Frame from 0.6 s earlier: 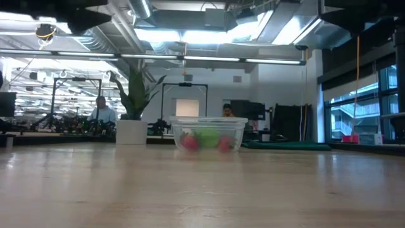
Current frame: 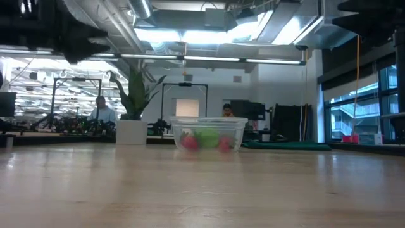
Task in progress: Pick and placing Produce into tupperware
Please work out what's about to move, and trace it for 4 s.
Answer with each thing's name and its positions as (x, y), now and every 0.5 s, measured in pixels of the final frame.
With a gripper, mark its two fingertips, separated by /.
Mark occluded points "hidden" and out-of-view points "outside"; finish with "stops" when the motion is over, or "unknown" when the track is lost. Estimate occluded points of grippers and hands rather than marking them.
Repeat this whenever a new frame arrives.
robot's left gripper: (110, 46)/(108, 33) (112, 54)/(111, 42) stops
robot's right gripper: (337, 8)/(331, 21) (336, 9)/(330, 23) (317, 34)/(313, 47) (316, 40)/(312, 52) stops

